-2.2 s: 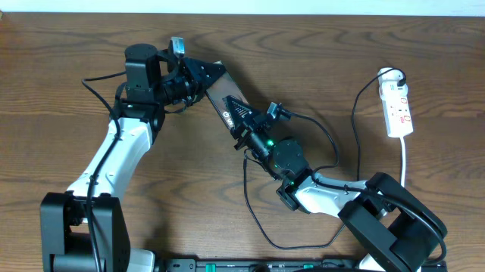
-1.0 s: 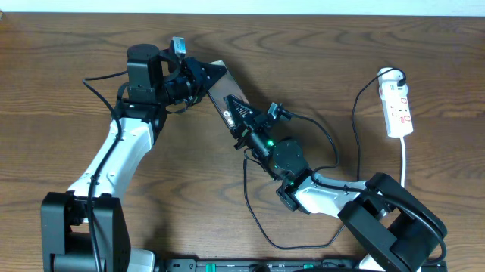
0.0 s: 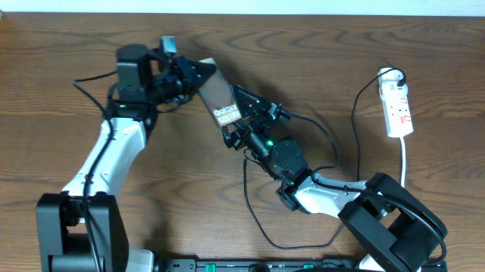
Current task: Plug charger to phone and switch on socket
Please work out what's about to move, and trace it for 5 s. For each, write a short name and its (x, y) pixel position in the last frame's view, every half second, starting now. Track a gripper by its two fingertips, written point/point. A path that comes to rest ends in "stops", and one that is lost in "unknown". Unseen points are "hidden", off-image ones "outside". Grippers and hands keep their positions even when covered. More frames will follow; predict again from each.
Galaxy smartphone: (217, 92) (176, 88) (144, 94) (127, 99) stops
robot's left gripper: (212, 68)/(212, 67) (167, 64)/(167, 63) (135, 68)/(135, 67) (119, 71)/(118, 71) stops
robot's right gripper: (234, 89)/(221, 111) (228, 92)/(226, 110) (223, 100)/(237, 118) (223, 145)/(253, 158) (230, 162)/(262, 171) (235, 158)/(266, 168) (235, 166)/(264, 171) (238, 173)/(261, 177) (239, 170)/(259, 173) (244, 171)/(258, 173) (245, 170)/(255, 172)

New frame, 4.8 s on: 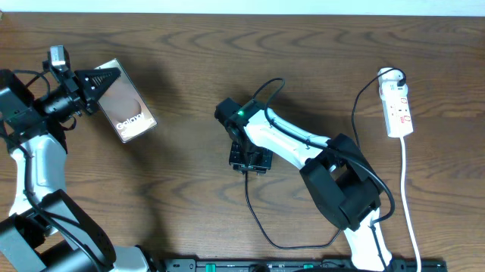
Galaxy smartphone: (124, 100) (124, 100) (124, 100) (124, 100) (124, 100) (124, 100) (124, 100) (124, 100) (132, 92) (139, 85) (145, 81)
black charger cable: (341, 229) (341, 229) (341, 228) (341, 224) (341, 221) (332, 213) (317, 201) (306, 199) (302, 195) (305, 192) (305, 189)
robot's left gripper: (119, 72)/(118, 72) (119, 72)/(118, 72) (119, 72)/(118, 72) (119, 72)/(118, 72) (119, 72)/(118, 72) (119, 72)/(118, 72) (119, 72)/(118, 72) (119, 72)/(118, 72) (128, 64)/(128, 63) (133, 57)/(133, 57) (140, 52)/(140, 51)
robot's right gripper: (244, 171)/(257, 172) (245, 170)/(254, 171) (249, 170)/(250, 170) (249, 170)/(249, 170) (247, 163)/(247, 163) (231, 145)/(231, 145) (201, 139)/(201, 139) (185, 150)/(185, 150) (178, 150)/(178, 150) (182, 139)/(182, 139) (181, 133)/(181, 133)

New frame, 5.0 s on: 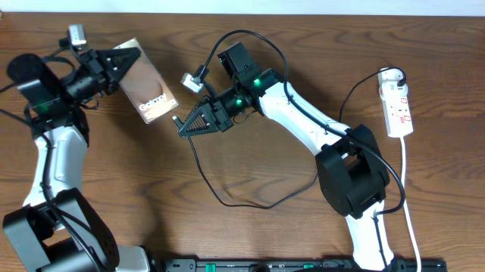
Galaxy smartphone: (145, 81) (154, 79) (154, 79) (156, 80) (157, 79) (157, 76) (158, 75) (159, 79) (150, 82) (137, 83) (128, 83)
black charger cable: (305, 189) (305, 189) (305, 189) (305, 189) (305, 188) (305, 186) (304, 185) (304, 184) (301, 181) (296, 178) (293, 175)
robot's left gripper: (140, 52)/(140, 51) (148, 50)/(148, 50) (149, 50)/(149, 50) (152, 51)/(152, 51) (152, 50)/(152, 50) (153, 47)/(153, 46) (154, 48)/(154, 47) (154, 48)/(154, 48) (149, 53)/(149, 53) (128, 54)/(128, 53) (121, 55)/(120, 54)
robot's right gripper: (181, 133)/(181, 133) (181, 133)/(181, 133) (181, 133)/(181, 133) (181, 133)/(181, 133) (182, 131)/(182, 131) (181, 128)/(181, 128) (179, 125)/(179, 125) (180, 126)/(179, 125) (181, 128)/(177, 120) (177, 120)/(182, 114) (214, 102)/(236, 106)

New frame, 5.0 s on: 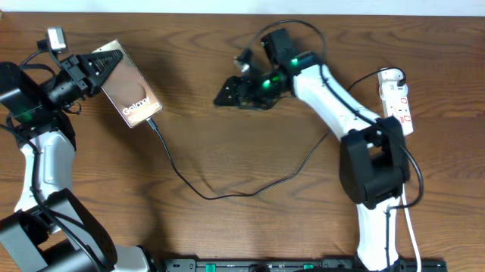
Galaxy smartphone: (128, 83) (159, 106) (179, 125) (190, 141) (191, 153) (191, 155) (193, 157) (196, 158) (201, 155) stops
black charger cable: (293, 175) (309, 192) (321, 203) (330, 211) (333, 214) (335, 214) (337, 215) (339, 216) stops
robot's left gripper: (121, 55)/(120, 54) (152, 84)/(152, 83) (195, 103)/(195, 102) (191, 128)/(192, 127) (184, 137)/(185, 136) (184, 139)/(184, 138) (183, 143)/(186, 139) (183, 146)/(188, 141) (183, 149)/(189, 142) (183, 151)/(191, 141) (179, 150)/(196, 134)
robot's right gripper: (214, 102)/(236, 106) (251, 83)/(286, 80) (267, 91)/(305, 89) stops

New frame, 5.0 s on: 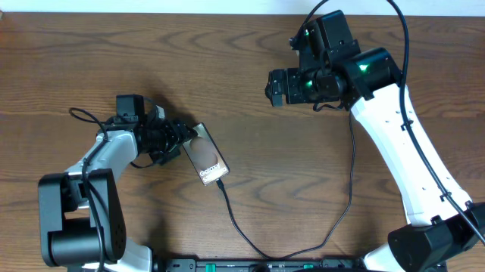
robot's left gripper: (179, 150)/(196, 134) (162, 128)/(189, 115) (163, 109)/(196, 103) (174, 95)/(209, 97) stops
robot's right gripper: (268, 91)/(306, 89) (272, 92)/(310, 90) (327, 81)/(363, 89) (392, 93)/(426, 109) (397, 88)/(430, 104) (403, 90)/(432, 104) (398, 87)/(425, 98) (390, 91)/(415, 100) (383, 87)/(407, 94) (381, 89)/(405, 98) (381, 90)/(404, 99)

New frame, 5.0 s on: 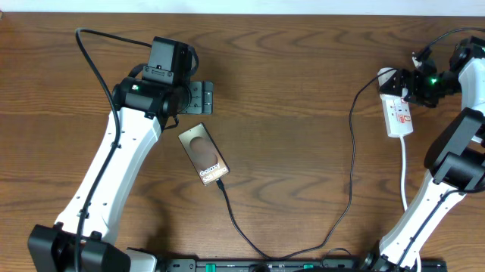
robot's left gripper: (172, 94)/(208, 96) (172, 95)/(208, 96) (172, 95)/(208, 96) (172, 94)/(208, 96) (172, 95)/(208, 96) (172, 95)/(208, 96) (172, 95)/(208, 96) (172, 95)/(208, 96) (166, 90)/(204, 91) (146, 88)/(188, 91) (119, 123)/(161, 126)
robot's right gripper: (381, 90)/(404, 99) (379, 90)/(402, 99) (381, 91)/(407, 104) (401, 88)/(433, 102) (416, 86)/(456, 101) (405, 99)/(453, 113) (392, 99)/(441, 110) stops

